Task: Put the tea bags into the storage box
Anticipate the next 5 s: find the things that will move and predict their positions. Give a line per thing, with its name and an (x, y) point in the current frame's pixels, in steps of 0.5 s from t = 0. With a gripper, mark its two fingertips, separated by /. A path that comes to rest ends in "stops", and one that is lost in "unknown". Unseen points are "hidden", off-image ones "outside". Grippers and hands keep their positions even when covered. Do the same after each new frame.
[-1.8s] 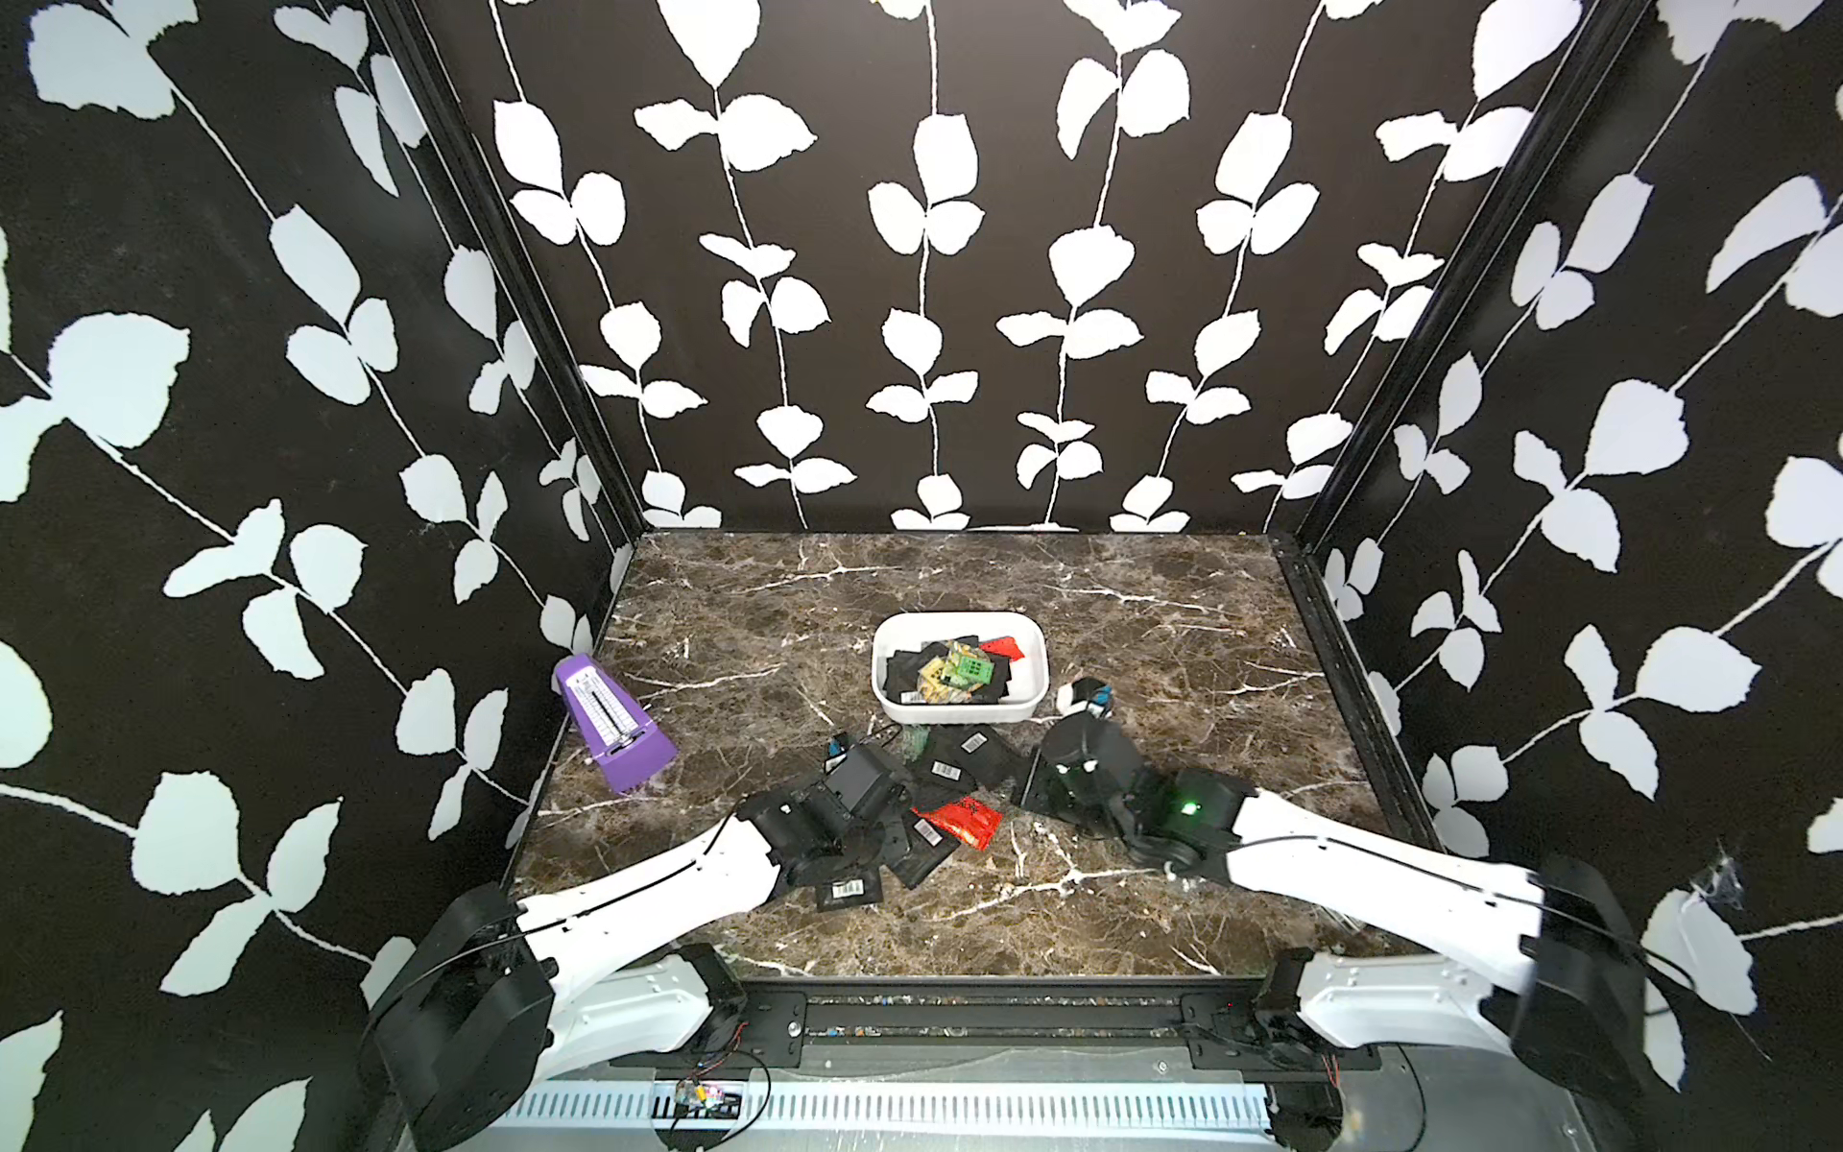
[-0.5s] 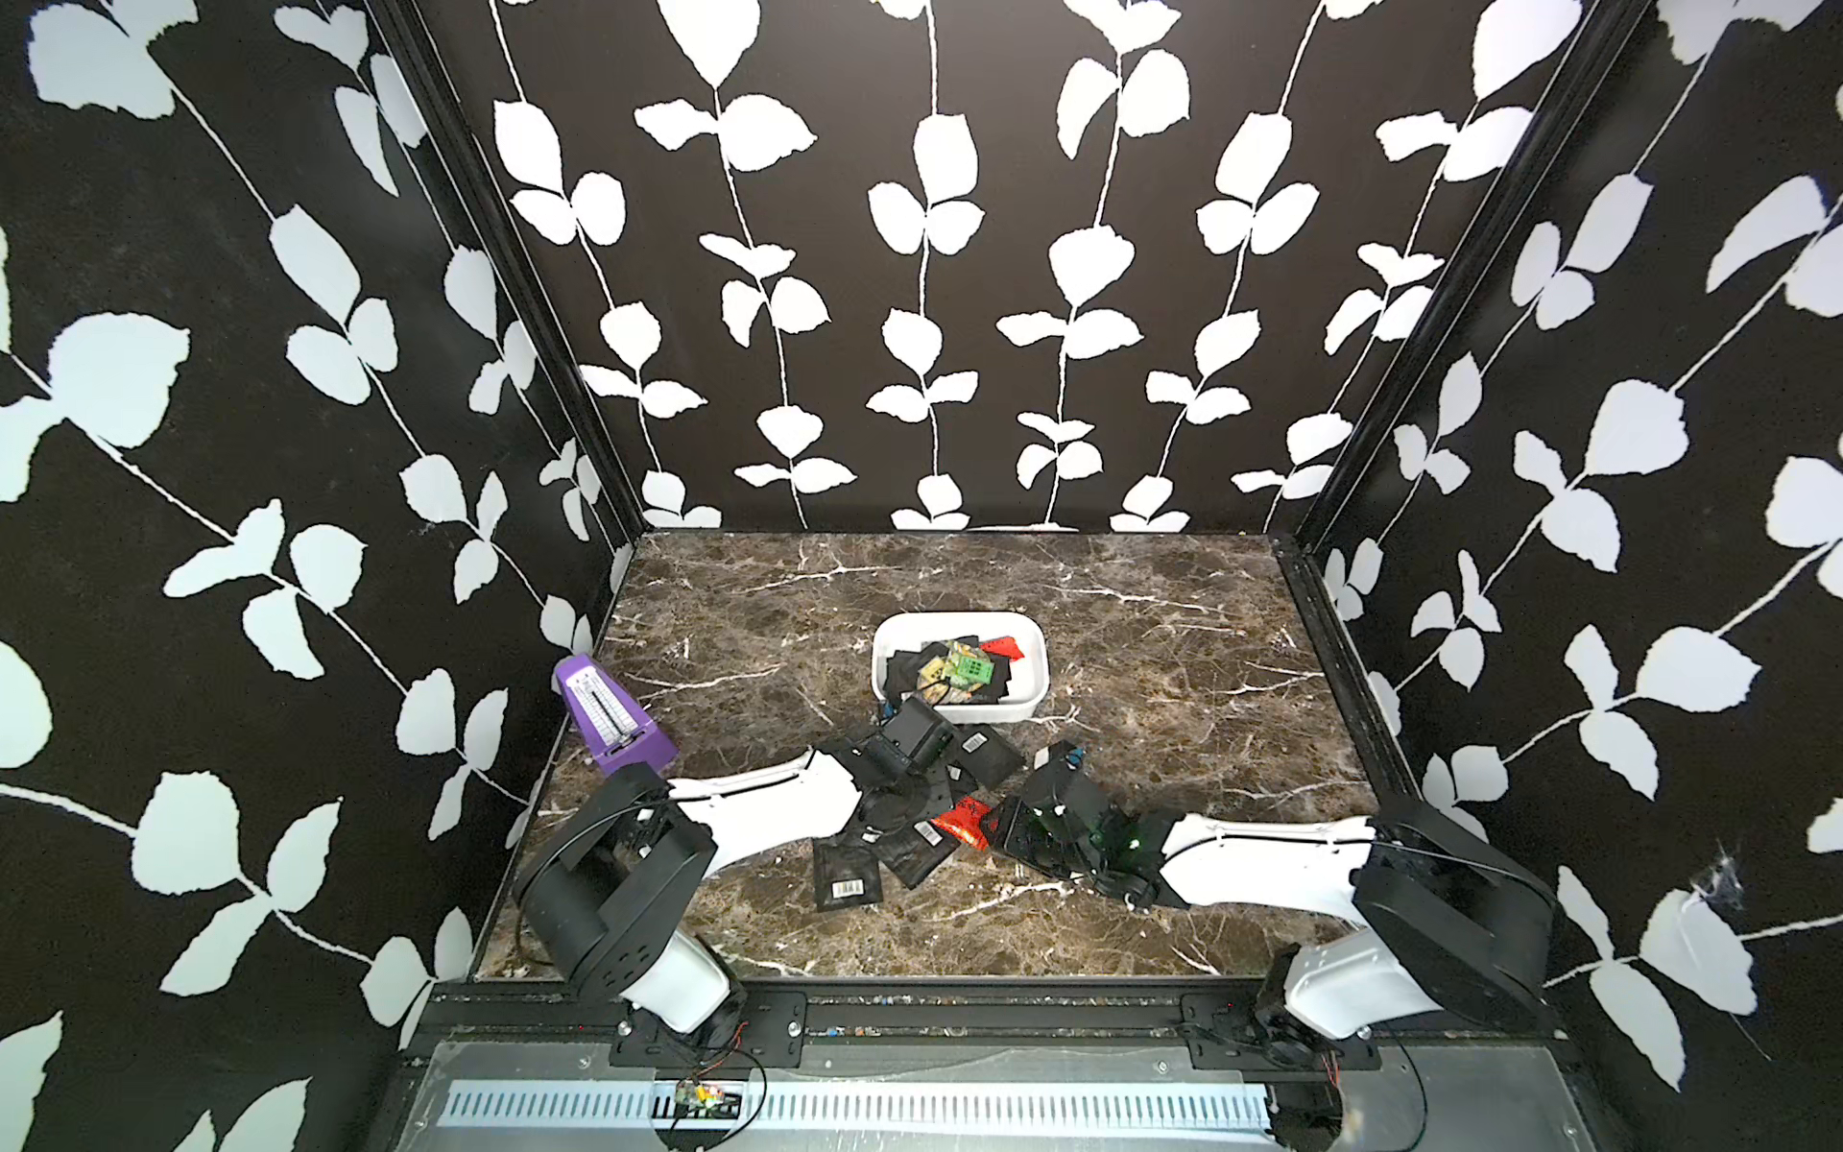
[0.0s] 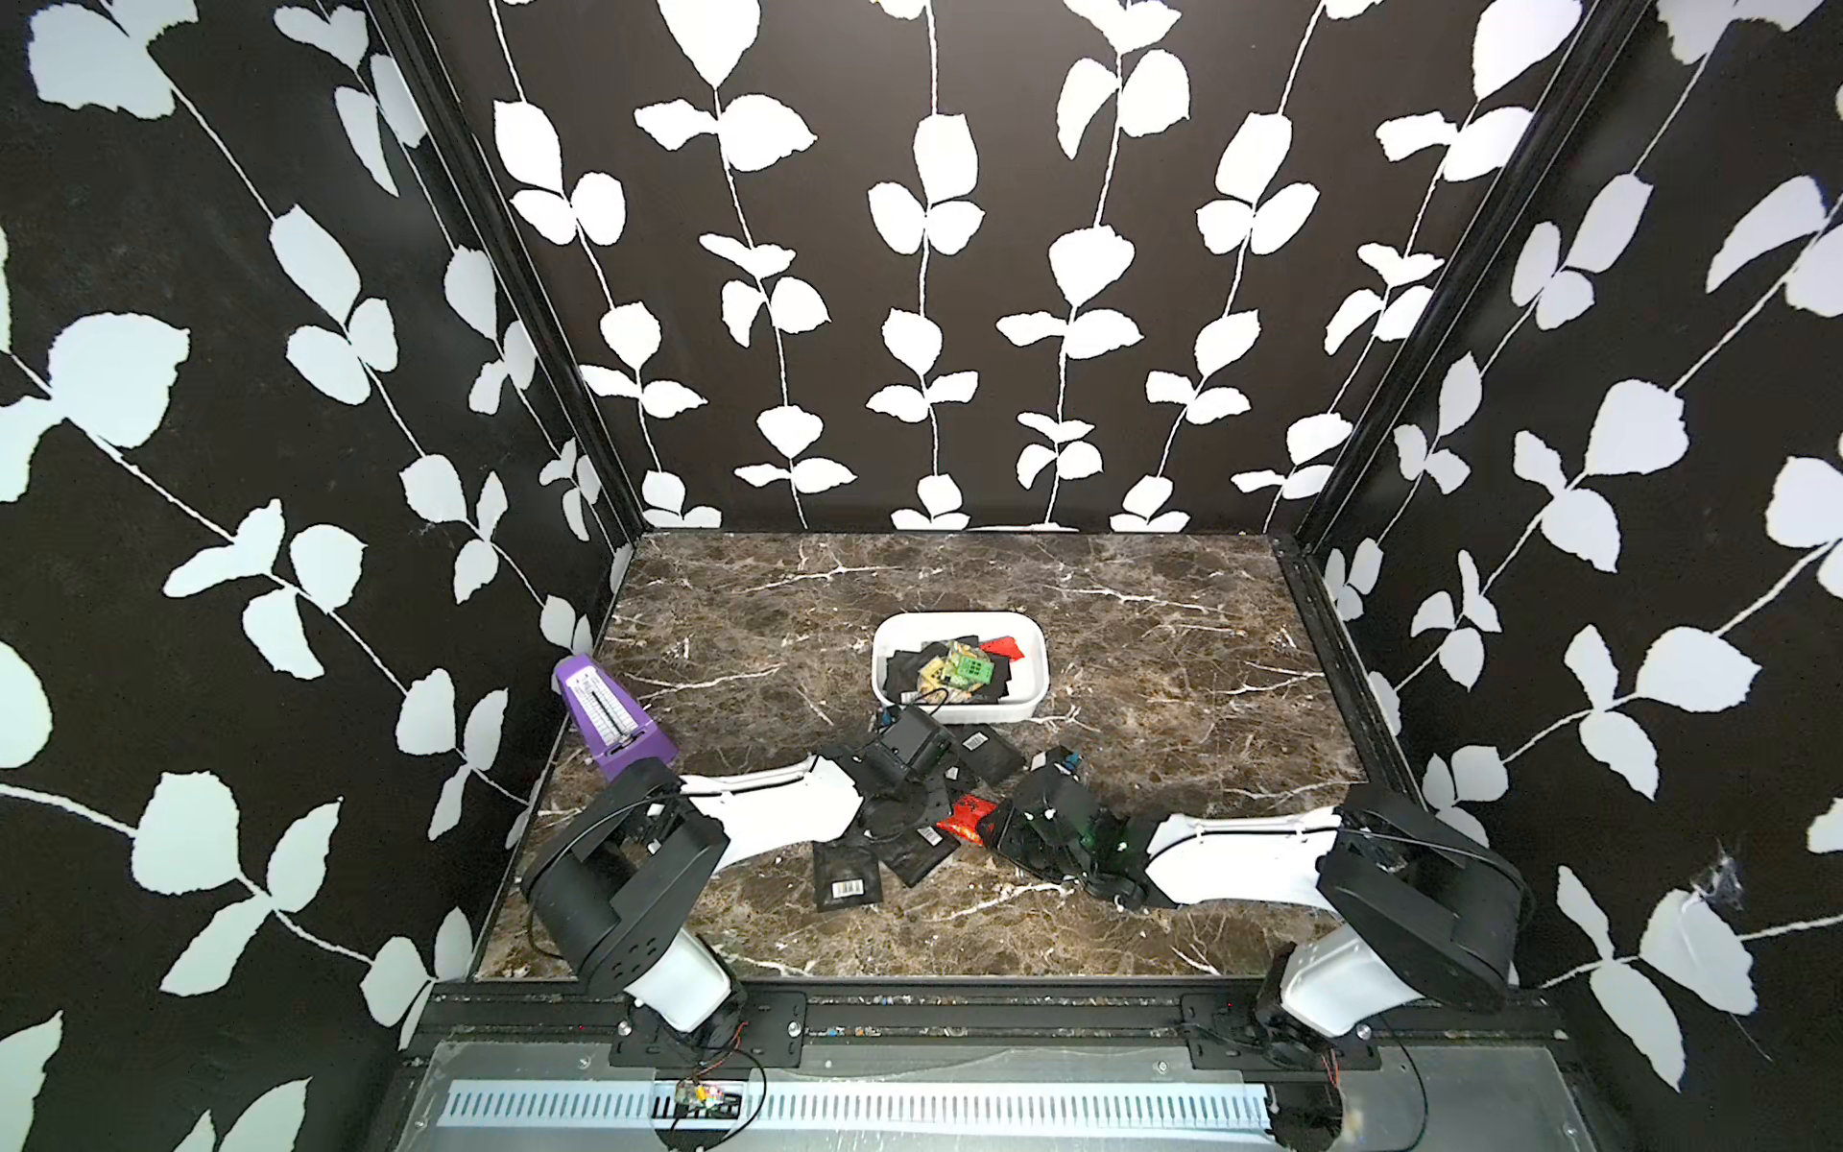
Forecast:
red tea bag: (968, 818) (973, 818) (1001, 776) (1029, 734) (1039, 694) (978, 665) (949, 664) (959, 688) stops
robot's left gripper: (932, 805)/(932, 804) (933, 806)/(933, 806) (917, 769)/(924, 767) (895, 788)/(908, 784) (876, 781)/(903, 775) (837, 800)/(873, 789) (836, 824)/(865, 813) (873, 826)/(881, 823) (890, 828)/(890, 828) (895, 846)/(895, 846) (891, 860)/(891, 860)
robot's right gripper: (979, 825)/(998, 837) (989, 828)/(989, 828) (1025, 792)/(1025, 792) (1058, 748)/(1058, 748) (1060, 685)/(1060, 685) (985, 631)/(985, 631) (947, 653)/(947, 653) (1038, 634)/(1069, 646) (1002, 807)/(1033, 816) (955, 835)/(983, 843) (949, 837)/(974, 845)

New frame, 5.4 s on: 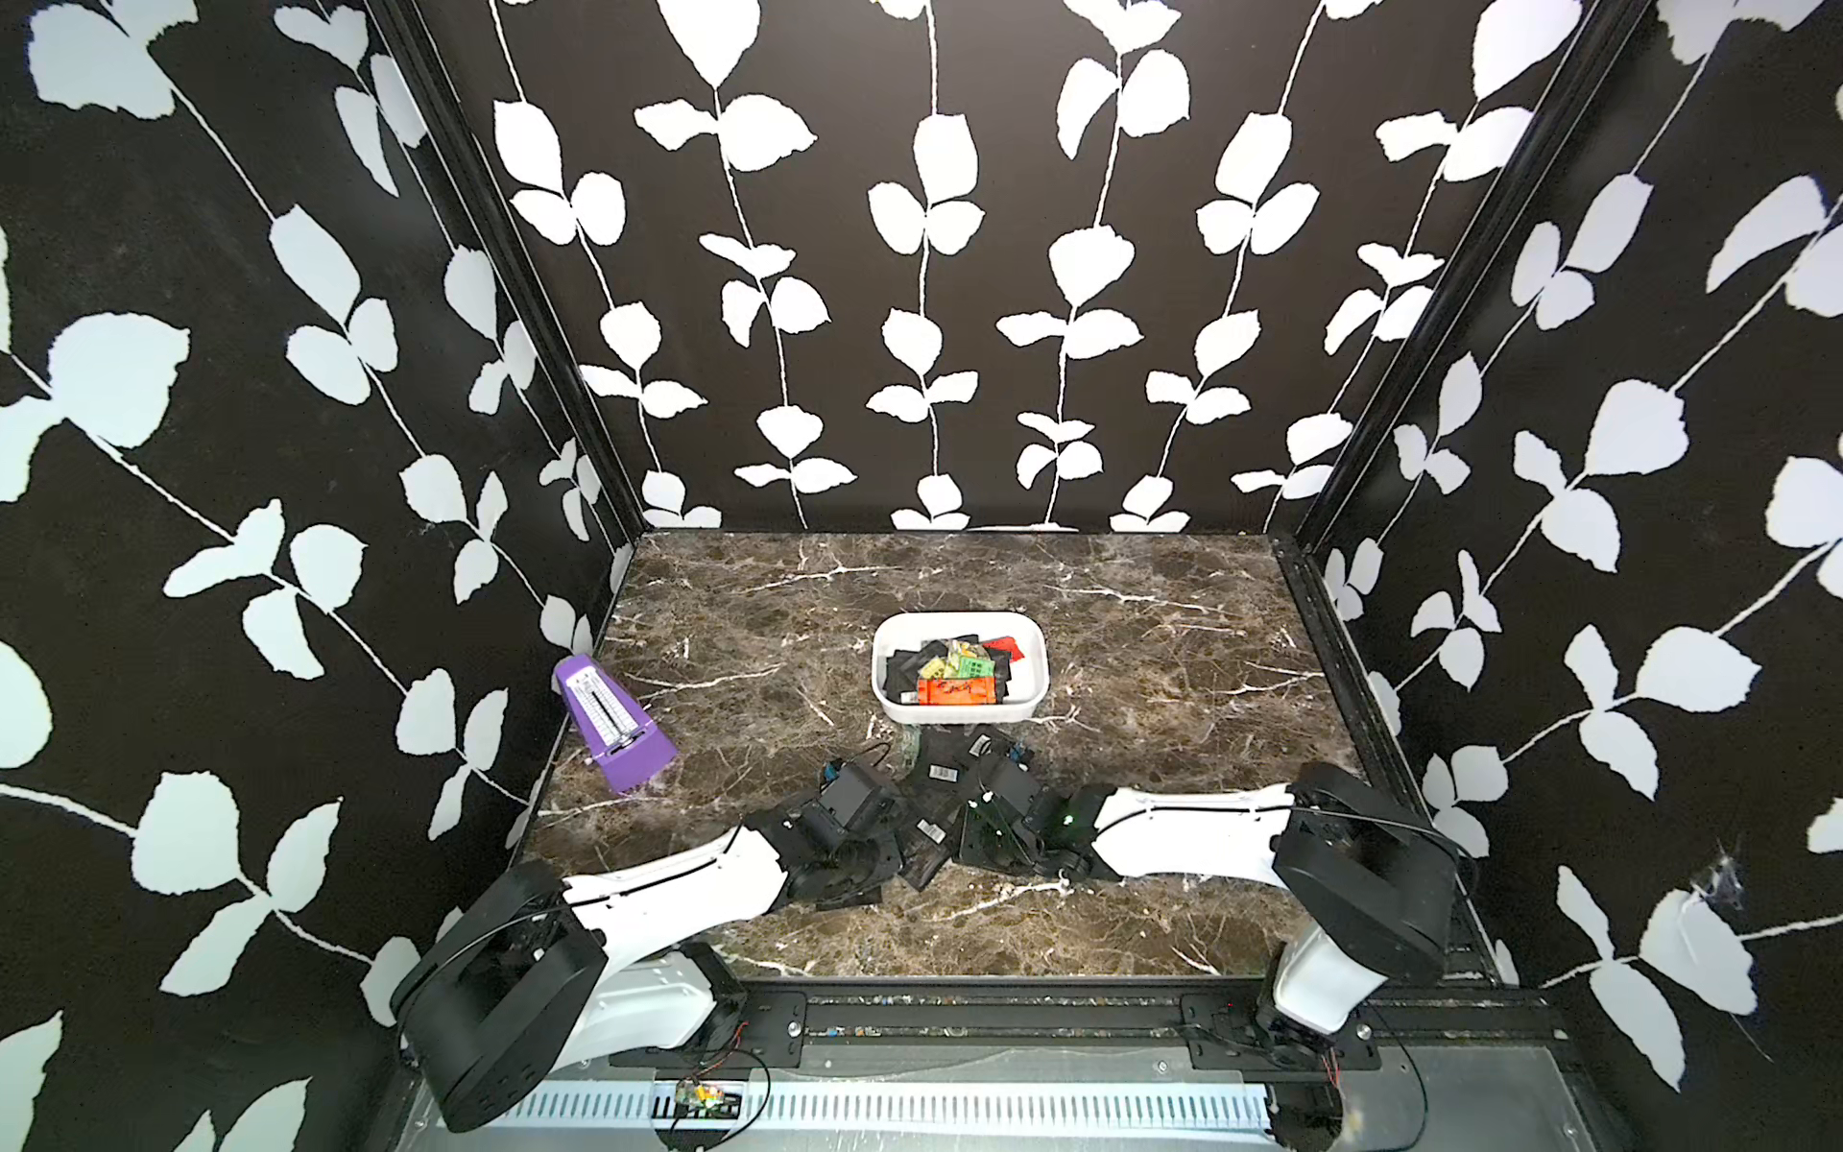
robot's left gripper: (892, 859)/(892, 859) (890, 861)/(890, 861) (890, 861)/(890, 861) (894, 864)/(894, 864) (899, 836)/(899, 836) (891, 811)/(891, 811) (890, 814)/(890, 814) (901, 813)/(901, 813) (912, 822)/(912, 822) stops

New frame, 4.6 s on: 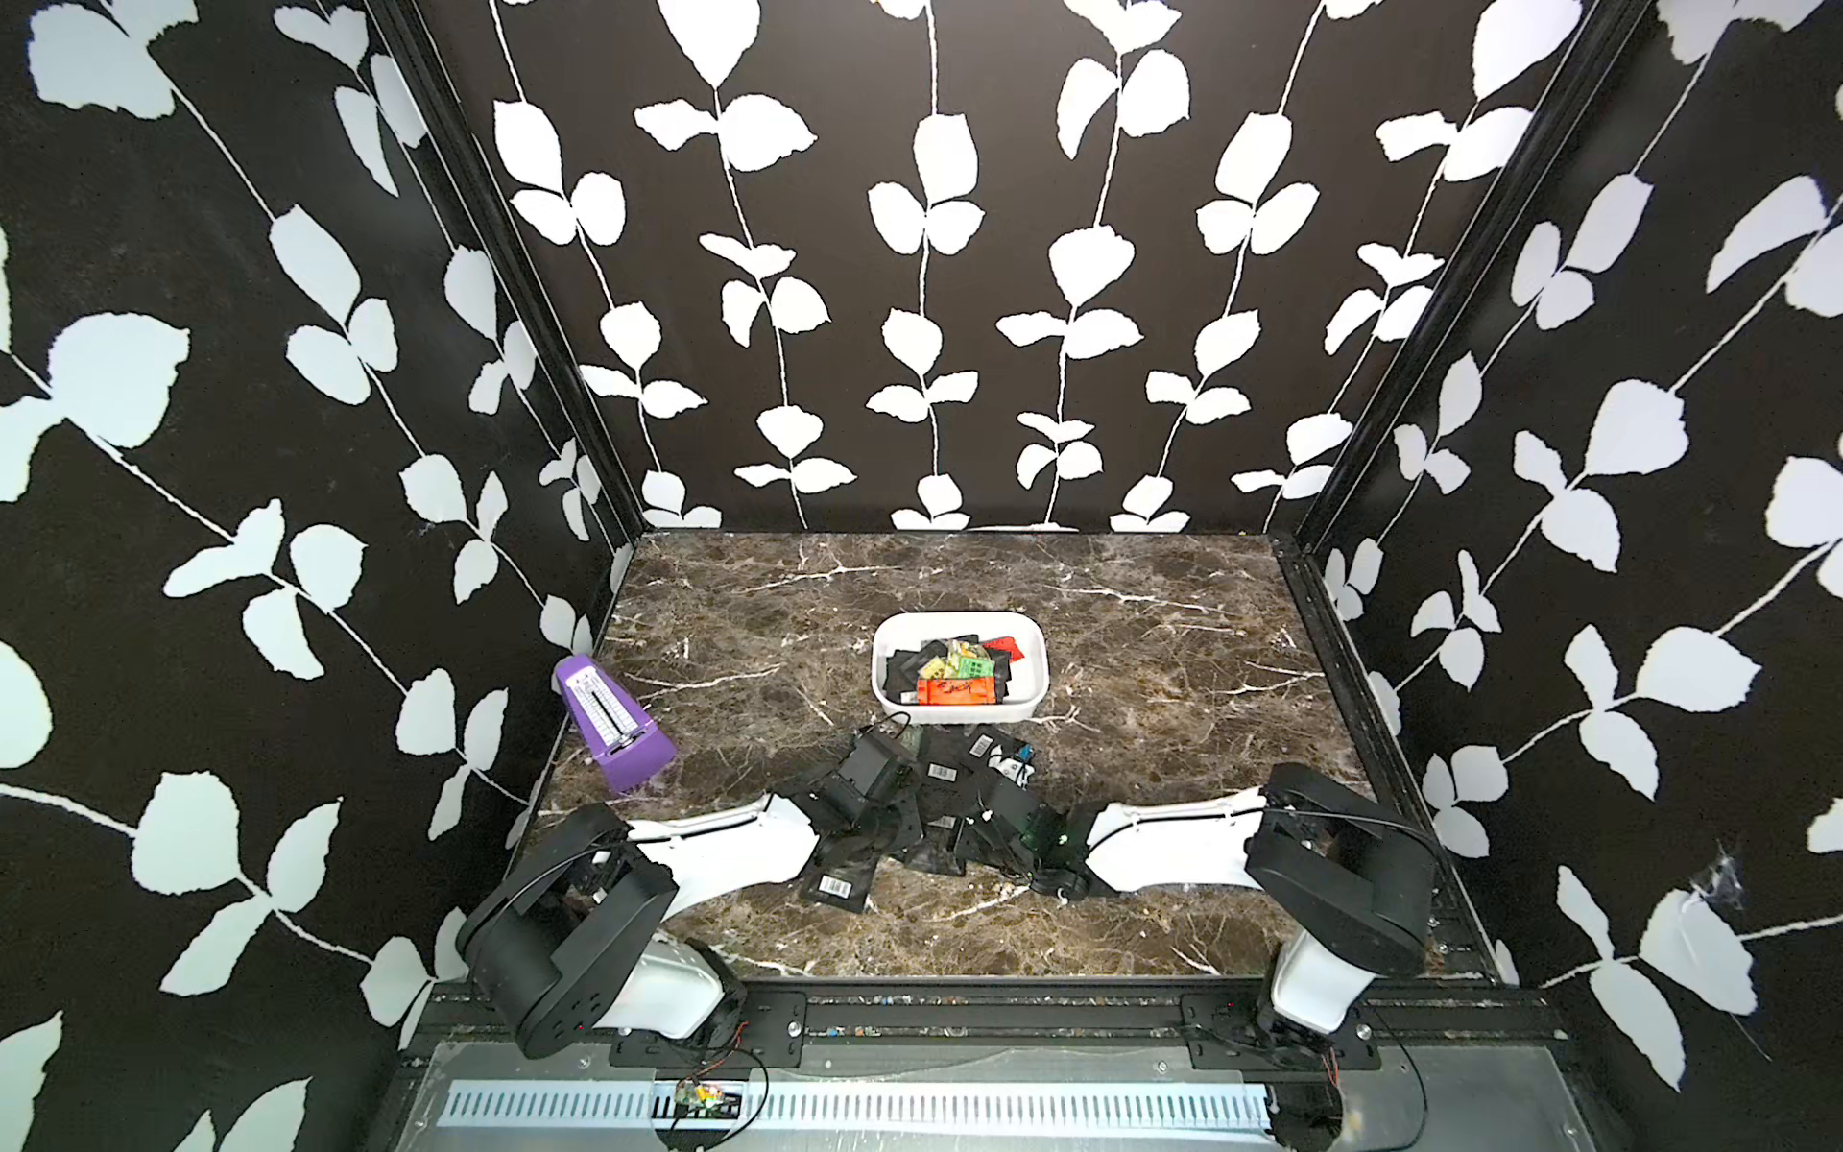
black tea bag: (939, 841) (950, 847) (994, 824) (988, 700) (956, 639) (933, 668) stops
robot's left gripper: (918, 826)/(918, 826) (917, 836)/(917, 836) (899, 824)/(907, 822) (884, 824)/(894, 821) (883, 832)/(893, 828) (887, 833)/(893, 831) (900, 818)/(900, 818) (909, 783)/(909, 783) stops
robot's right gripper: (958, 828)/(958, 828) (974, 830)/(974, 830) (999, 794)/(999, 794) (995, 666)/(995, 667) (958, 624)/(958, 624) (1002, 618)/(1025, 626) (1006, 777)/(1033, 787) (971, 801)/(996, 813) (964, 800)/(988, 811) (961, 791)/(983, 801) (963, 789)/(973, 793)

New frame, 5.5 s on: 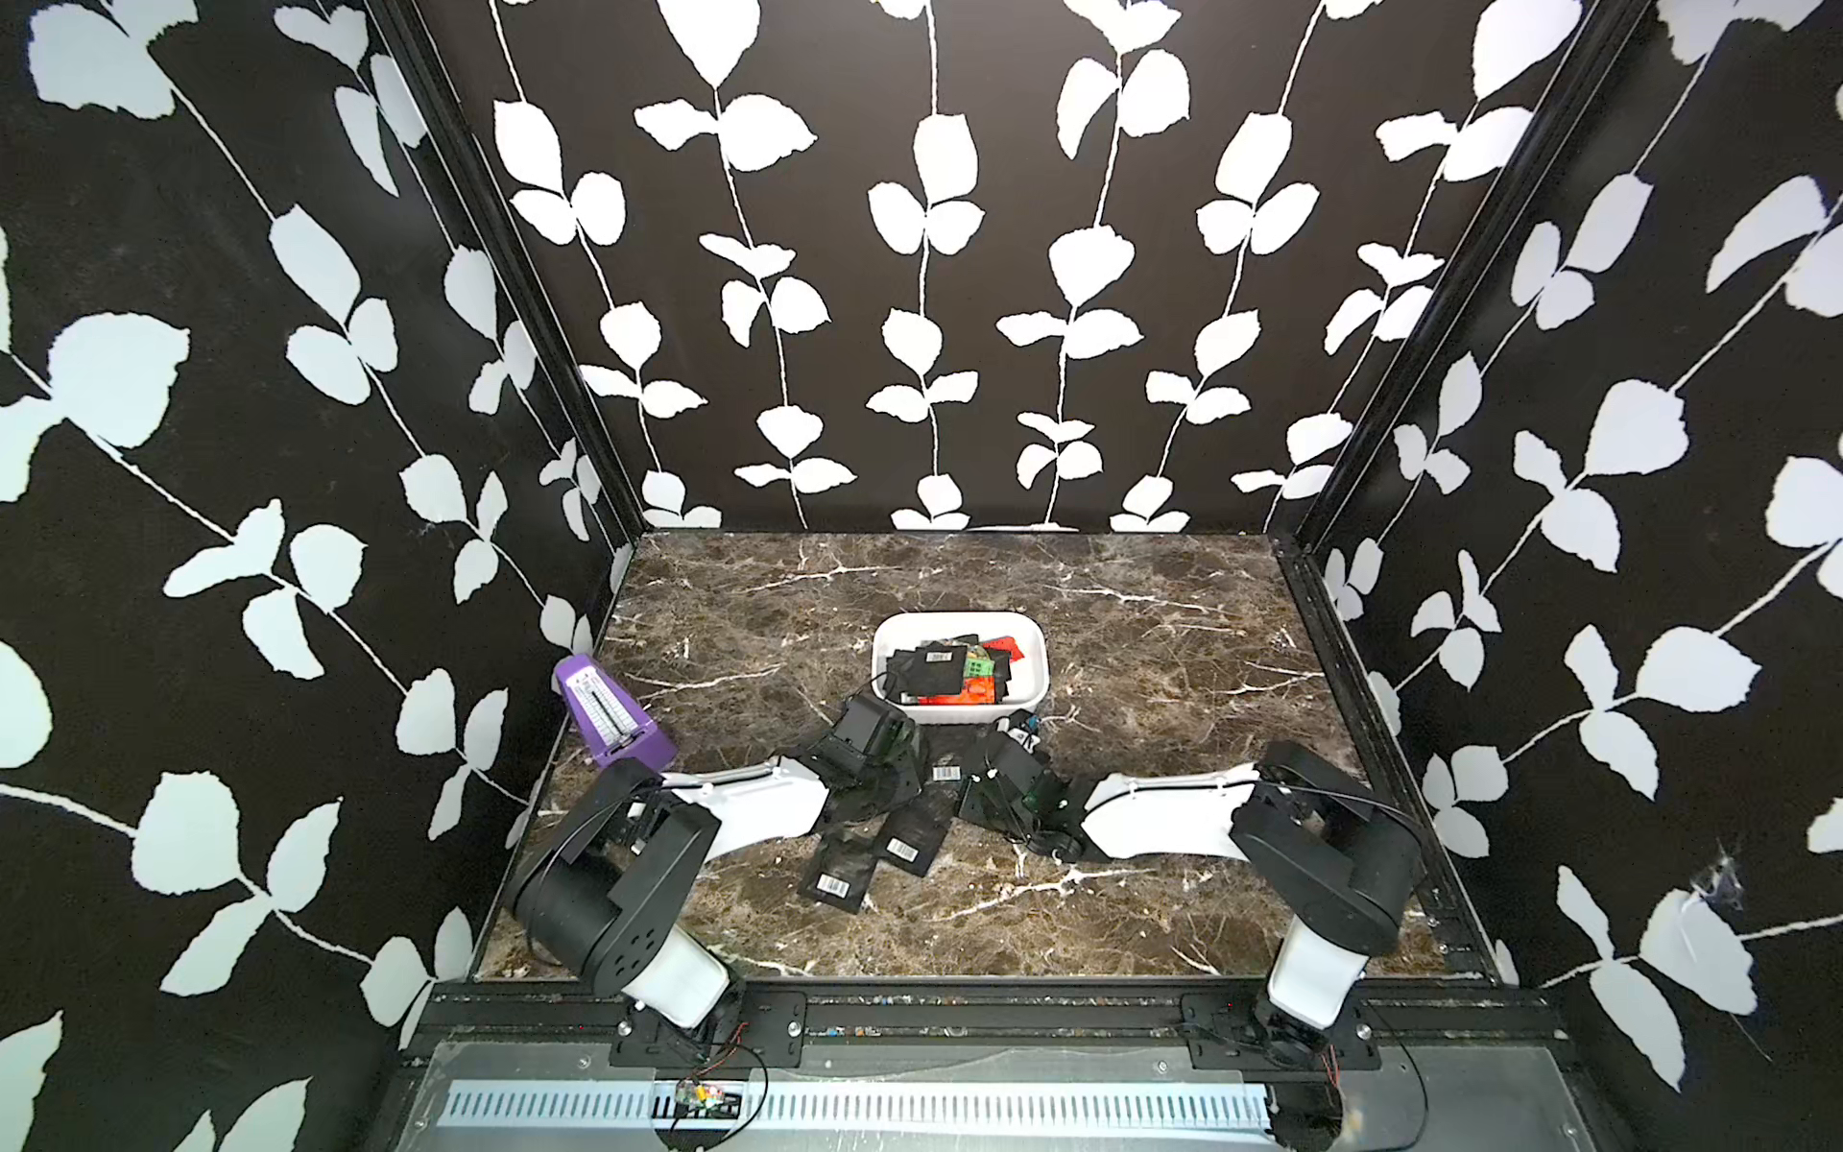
black tea bag: (947, 763) (984, 770) (1014, 775) (1013, 773) (1007, 776) (1002, 714) (958, 655) (935, 649) (944, 657) stops
robot's left gripper: (912, 782)/(912, 782) (907, 769)/(907, 769) (911, 770)/(916, 767) (901, 785)/(915, 777) (932, 788)/(945, 775) (924, 782)/(940, 768) (901, 796)/(918, 783) (891, 810)/(907, 799) (872, 826)/(886, 819) (883, 838)/(888, 836) (882, 848)/(883, 848)
robot's right gripper: (967, 790)/(967, 790) (996, 770)/(996, 770) (1025, 793)/(1025, 793) (1028, 790)/(1028, 790) (1012, 794)/(1012, 794) (1019, 743)/(1019, 743) (956, 658)/(956, 658) (950, 658)/(951, 659) (990, 659)/(1011, 670) (964, 819)/(988, 824) (952, 829)/(975, 835)

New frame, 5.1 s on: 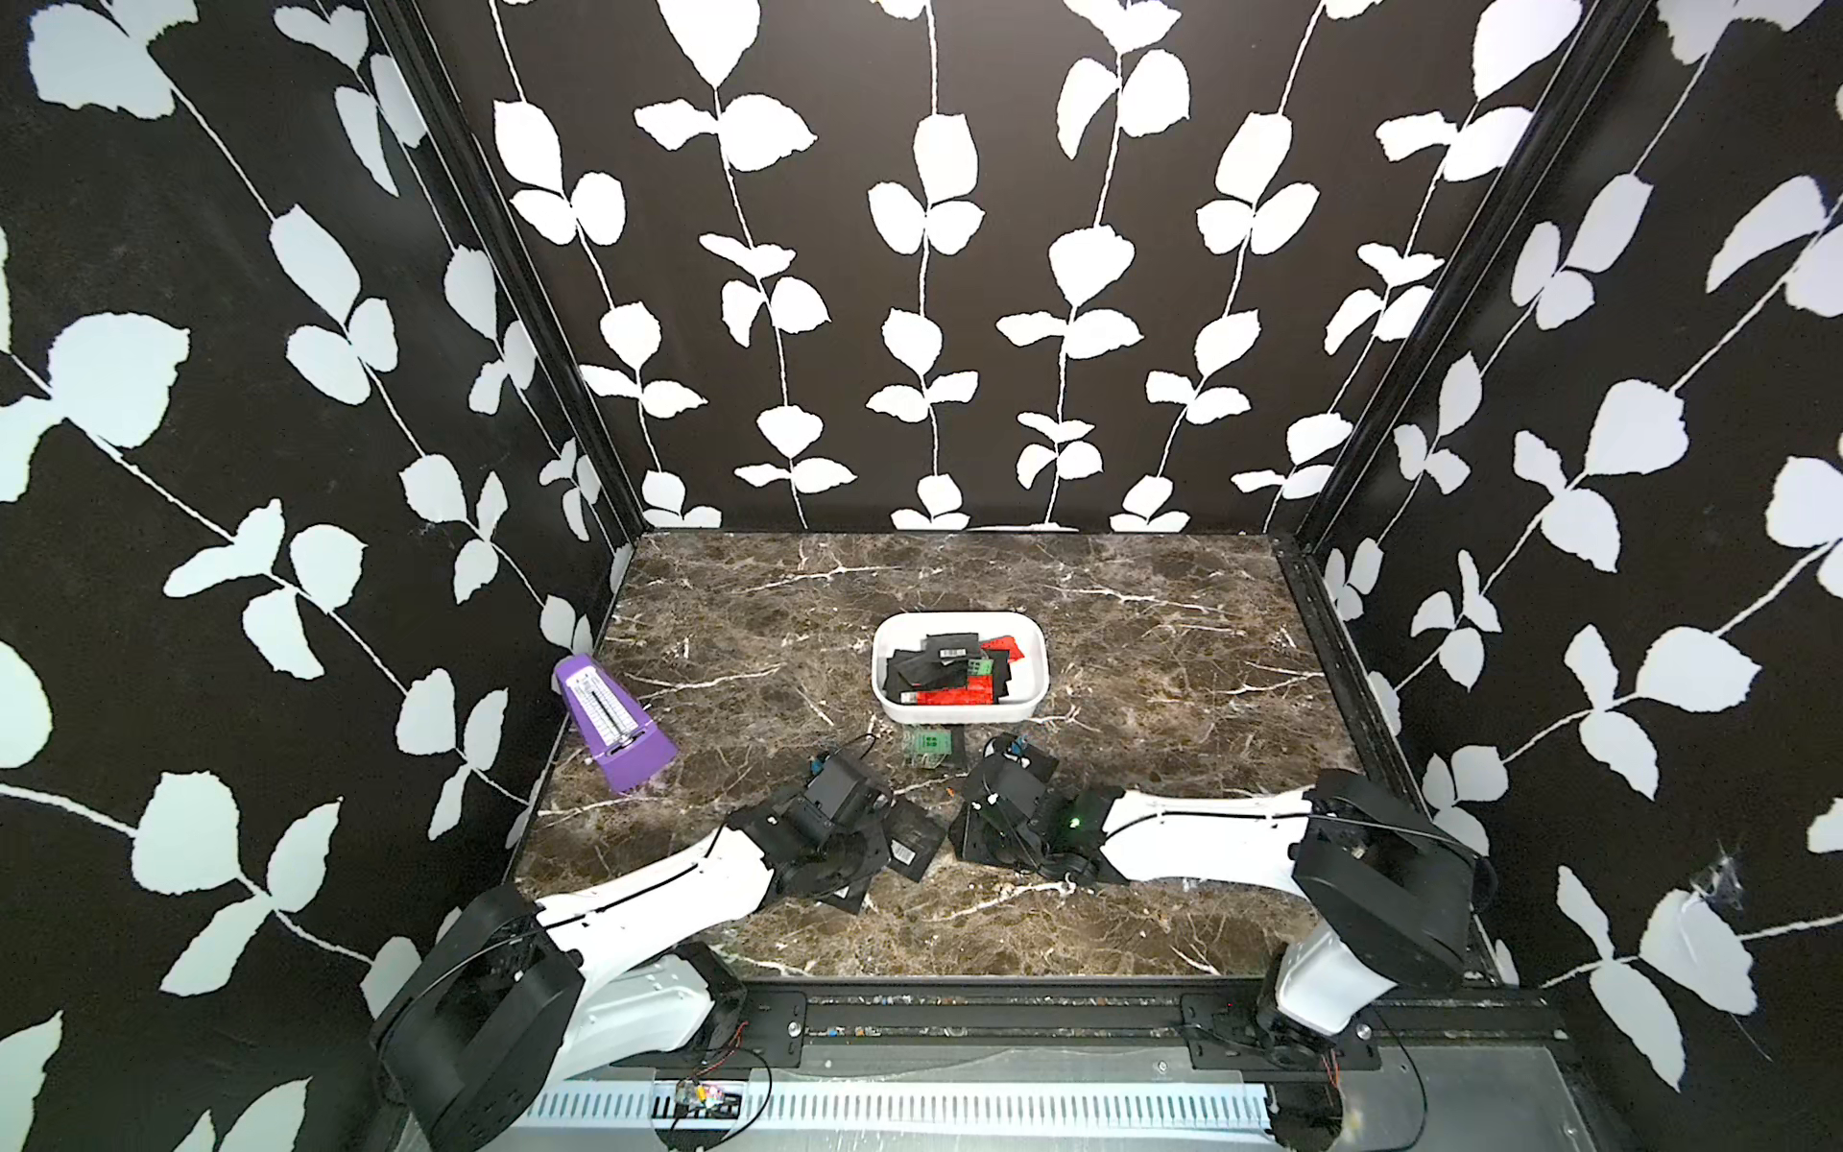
black tea bag: (910, 838) (916, 838) (916, 838) (919, 838) (921, 838) (922, 835) (935, 795) (988, 651) (945, 642) (930, 657) (930, 657)
robot's left gripper: (880, 851)/(880, 851) (881, 850)/(881, 850) (882, 843)/(882, 843) (891, 838)/(892, 838) (894, 836)/(894, 836) (894, 836)/(894, 836) (893, 815)/(905, 810) (858, 794)/(884, 785) (816, 833)/(860, 818) (804, 859)/(849, 844) (818, 870)/(852, 858)
robot's right gripper: (951, 831)/(974, 836) (945, 830)/(969, 836) (945, 822)/(969, 828) (947, 818)/(971, 824) (944, 816)/(967, 822) (947, 820)/(951, 821) (957, 795)/(958, 795) (975, 637)/(975, 637) (944, 633)/(944, 633) (962, 636)/(976, 640) (1018, 669)/(1043, 677)

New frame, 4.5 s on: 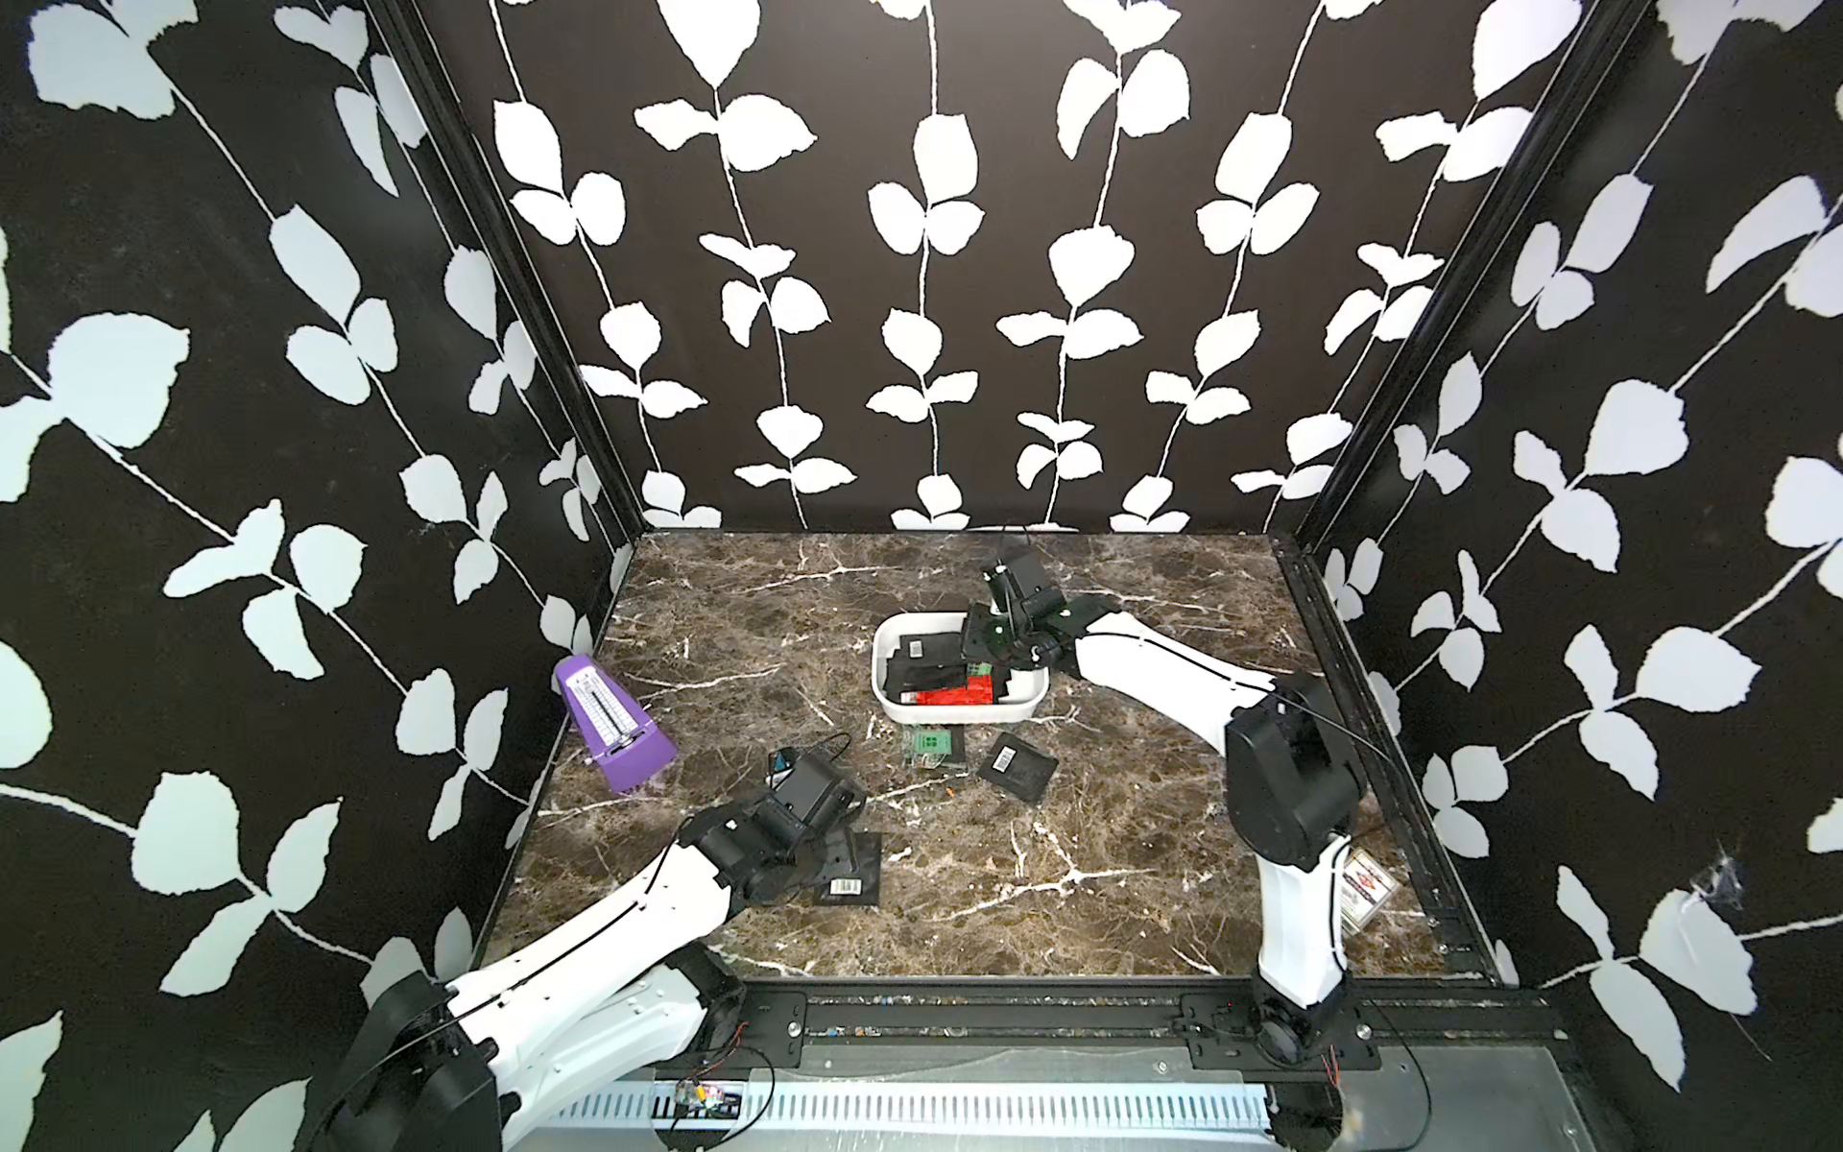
black tea bag: (847, 870) (848, 866) (859, 859) (873, 852) (878, 850) (878, 850) (878, 850) (973, 778) (1025, 671) (991, 619) (994, 662)
robot's left gripper: (804, 859)/(849, 844) (818, 870)/(852, 858) (844, 870)/(869, 859) (857, 863)/(872, 857) (858, 861)/(873, 855) (858, 862)/(873, 856) (860, 865)/(875, 858) (872, 798)/(909, 784) (867, 816)/(904, 802) stops
robot's right gripper: (962, 636)/(976, 640) (1018, 669)/(1043, 677) (1030, 761)/(1056, 768) (959, 817)/(989, 821) (893, 835)/(922, 837) (894, 842)/(903, 843) (898, 837)/(898, 837) (976, 767)/(976, 767) (1029, 658)/(1029, 658) (980, 619)/(980, 619) (1010, 657)/(1021, 662)

